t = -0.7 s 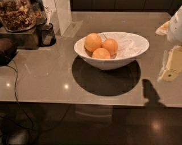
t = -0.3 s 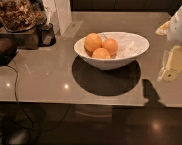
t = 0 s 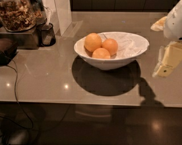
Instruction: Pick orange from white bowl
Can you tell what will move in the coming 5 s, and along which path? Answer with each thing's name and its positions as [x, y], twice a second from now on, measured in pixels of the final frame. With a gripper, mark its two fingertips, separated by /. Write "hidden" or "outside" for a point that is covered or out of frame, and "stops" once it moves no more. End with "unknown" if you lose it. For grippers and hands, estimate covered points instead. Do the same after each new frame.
robot gripper: [155, 75]/[152, 28] [134, 59]/[129, 16] [113, 44]/[108, 7] [109, 43]/[108, 7] [103, 42]/[108, 10] [96, 39]/[105, 16] [94, 34]/[100, 21] [91, 38]/[98, 23] [88, 42]/[97, 25] [86, 45]/[96, 28] [86, 45]/[94, 30]

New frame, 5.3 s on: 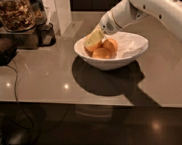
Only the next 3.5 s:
orange: [93, 42] [93, 42] [93, 42] [93, 43] [93, 43] [95, 37] [103, 28] [122, 25]
robot gripper: [85, 45]/[93, 31] [86, 47]/[94, 33] [86, 49]/[94, 34] [87, 50]/[94, 36] [87, 49]/[94, 37] [89, 44]/[97, 32] [96, 37]/[105, 21] [113, 35]/[124, 17]

